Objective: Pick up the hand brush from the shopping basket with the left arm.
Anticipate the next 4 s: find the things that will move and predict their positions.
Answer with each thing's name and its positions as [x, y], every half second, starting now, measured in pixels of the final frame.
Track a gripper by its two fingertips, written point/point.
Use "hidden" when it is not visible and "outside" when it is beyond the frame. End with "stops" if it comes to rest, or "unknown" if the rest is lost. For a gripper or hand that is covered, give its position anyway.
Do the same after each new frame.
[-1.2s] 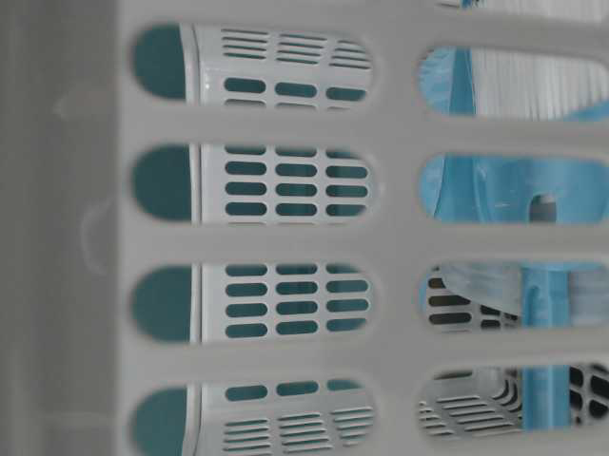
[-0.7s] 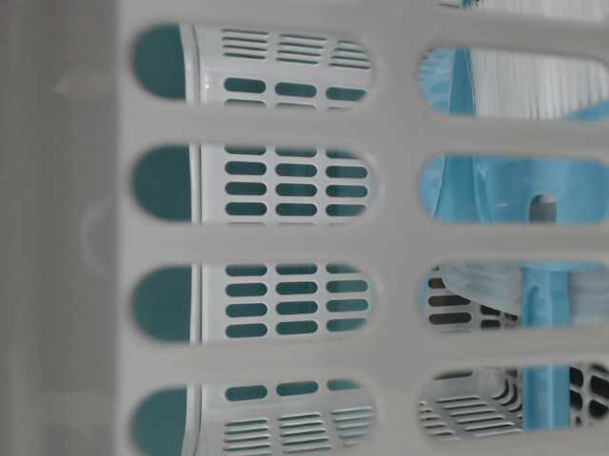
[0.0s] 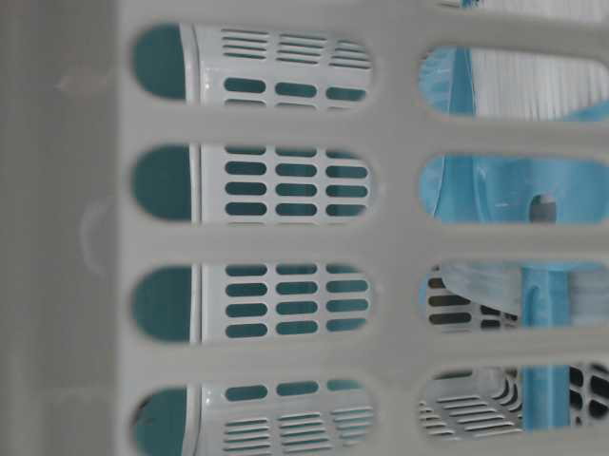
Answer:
blue hand brush with white bristles: [544, 180] [544, 180] [544, 180] [538, 179] [529, 177] [521, 175] hidden hidden hidden
black robot gripper: outside [409, 390]/[373, 338] [574, 385]/[519, 337] [605, 385]/[549, 343] [604, 381]/[548, 347] [603, 378]/[547, 350] outside outside outside

